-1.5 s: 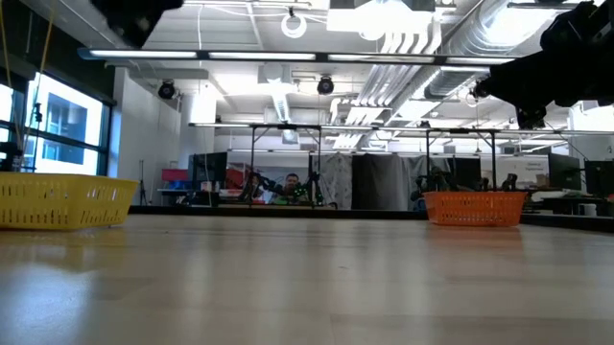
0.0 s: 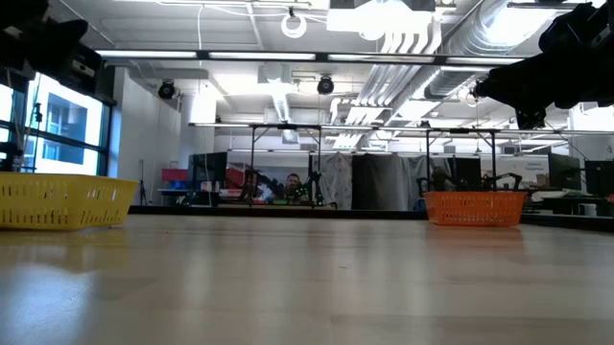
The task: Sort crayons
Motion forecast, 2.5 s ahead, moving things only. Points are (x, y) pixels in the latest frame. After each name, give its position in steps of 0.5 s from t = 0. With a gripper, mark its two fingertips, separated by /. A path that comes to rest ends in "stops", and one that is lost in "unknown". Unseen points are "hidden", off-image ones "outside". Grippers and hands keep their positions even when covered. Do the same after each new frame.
robot's left gripper: (78, 22)/outside (80, 31)/(43, 10) (89, 36)/(55, 15) (99, 42)/(71, 22) (91, 38)/(59, 13) (91, 35)/(60, 10)

